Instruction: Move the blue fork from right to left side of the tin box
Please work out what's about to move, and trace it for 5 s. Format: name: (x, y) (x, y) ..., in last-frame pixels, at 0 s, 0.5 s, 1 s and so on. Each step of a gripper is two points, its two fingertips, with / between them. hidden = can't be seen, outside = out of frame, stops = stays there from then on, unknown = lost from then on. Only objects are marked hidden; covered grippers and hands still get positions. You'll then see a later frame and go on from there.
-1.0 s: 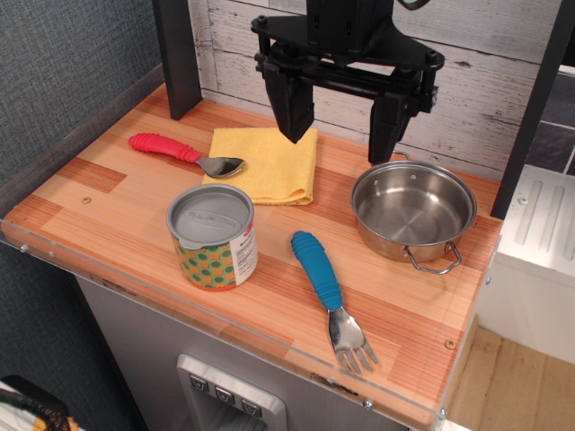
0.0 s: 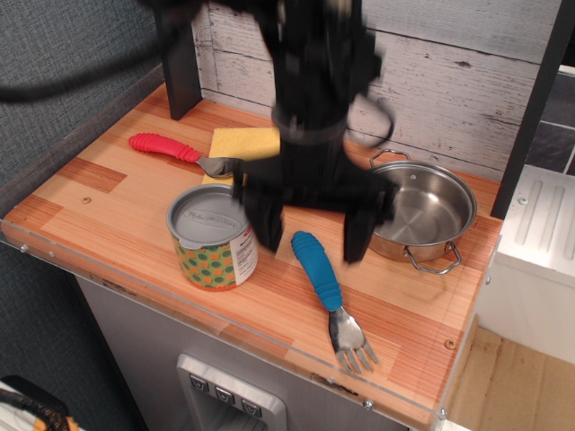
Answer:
blue-handled fork: (332, 302) (332, 302) (332, 302) (329, 297) (330, 272) (273, 214) (185, 171) (128, 161) (126, 171) (124, 191) (122, 212)
black robot gripper: (270, 250)/(353, 261) (281, 272)/(358, 271) (288, 291)/(354, 284) (297, 293)/(345, 286) (306, 267)/(345, 260) (250, 211)/(291, 205) (163, 171)/(204, 166) (106, 164)/(145, 158) (105, 175)/(141, 168) (102, 197)/(139, 187) (98, 218)/(137, 206)

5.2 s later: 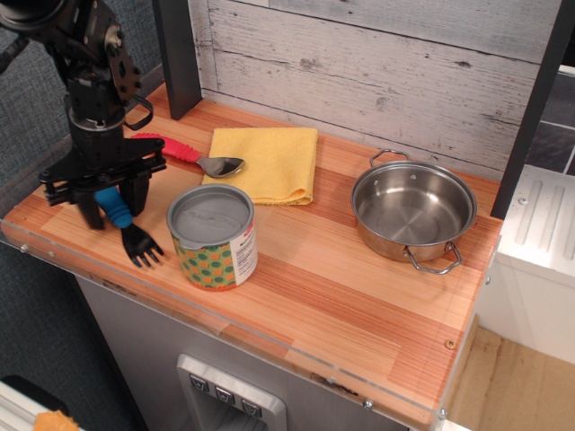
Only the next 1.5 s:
black robot gripper: (97, 227)/(136, 214) (87, 178)/(150, 165) (125, 97)/(194, 95) (168, 30)/(238, 34)

